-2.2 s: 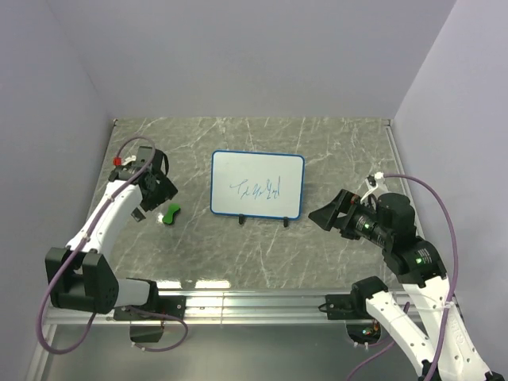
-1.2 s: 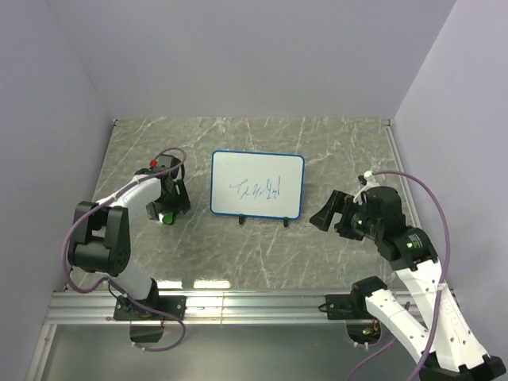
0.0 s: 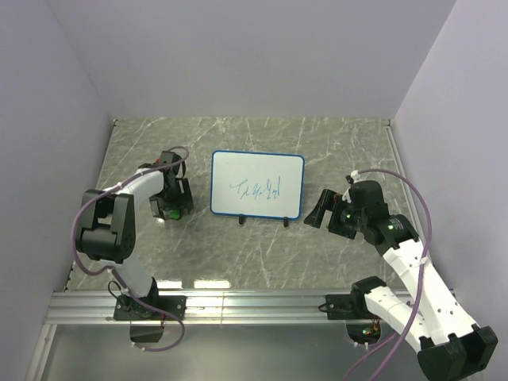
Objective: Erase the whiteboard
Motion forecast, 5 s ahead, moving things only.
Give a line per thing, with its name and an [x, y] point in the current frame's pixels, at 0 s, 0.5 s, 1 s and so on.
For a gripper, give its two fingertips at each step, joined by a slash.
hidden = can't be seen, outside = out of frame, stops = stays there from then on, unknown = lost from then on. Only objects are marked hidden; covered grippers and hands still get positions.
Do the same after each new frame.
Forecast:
green eraser: [176, 210] [178, 209] [178, 209] [178, 208] [185, 201] [215, 192] [256, 197] [275, 199] [280, 197] [256, 194] [230, 182]
blue-framed whiteboard: [257, 185] [257, 185] [257, 185] [257, 185] [257, 185] [259, 185] [263, 185] [262, 184] [258, 182] [254, 178] [252, 173]
robot's left gripper: [165, 218]/[188, 212] [170, 207]/[188, 203] [173, 217]/[188, 214] [174, 214]/[184, 212] [180, 211]/[181, 211] [219, 190]/[220, 190] [258, 201]/[259, 201] [275, 203]/[276, 203] [283, 201]/[283, 201] [252, 199]/[253, 199] [226, 186]/[227, 186]
robot's right gripper: [305, 220]/[328, 228] [307, 219]/[330, 228] [308, 219]/[331, 228] [305, 212]/[329, 220] [316, 179]/[336, 191] [301, 168]/[312, 179] [299, 169]/[306, 177] [298, 175]/[302, 178] [293, 174]/[298, 176] [289, 176]/[293, 178] [287, 183]/[289, 184]

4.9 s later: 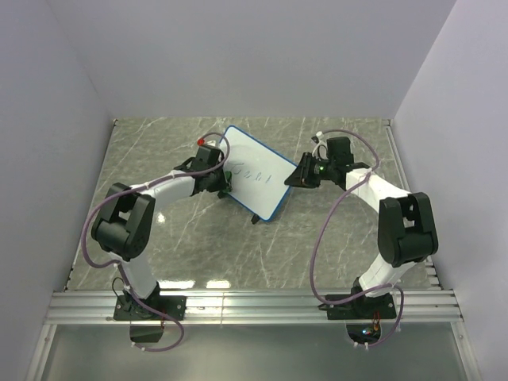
green eraser: [225, 183] [243, 182] [271, 191] [219, 175] [235, 173] [271, 177] [221, 157] [220, 164] [231, 166] [193, 158] [175, 200]
robot's left gripper: [226, 186]/[227, 186] [248, 188]/[249, 188] [271, 195]/[271, 195] [219, 180]/[220, 179] [236, 178]/[237, 178] [271, 182]/[272, 182] [222, 161]/[223, 161] [221, 171]/[222, 171] [239, 173]/[240, 173] [209, 156]/[209, 156] [171, 212]/[176, 210]
robot's right gripper: [287, 182]/[289, 183] [286, 183]/[289, 184] [286, 183]/[288, 184] [286, 183]/[288, 184] [286, 183]/[288, 184] [285, 183]/[287, 184] [284, 183]/[286, 184] [283, 183]/[285, 184] [284, 185]/[286, 186] [285, 187]/[288, 188] [289, 183]/[309, 189]

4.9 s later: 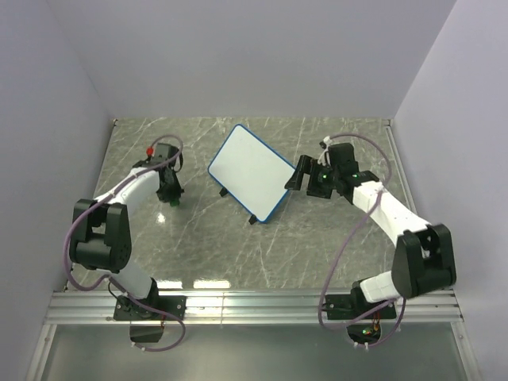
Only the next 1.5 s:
green eraser: [174, 198] [183, 212] stops
robot's left gripper: [174, 200]/[175, 200] [160, 223]/[185, 211] [168, 203]/[194, 191] [193, 165]/[222, 151]
robot's right gripper: [286, 186]/[307, 192] [298, 198]/[318, 203] [305, 211]/[326, 217] [338, 183]/[360, 184]

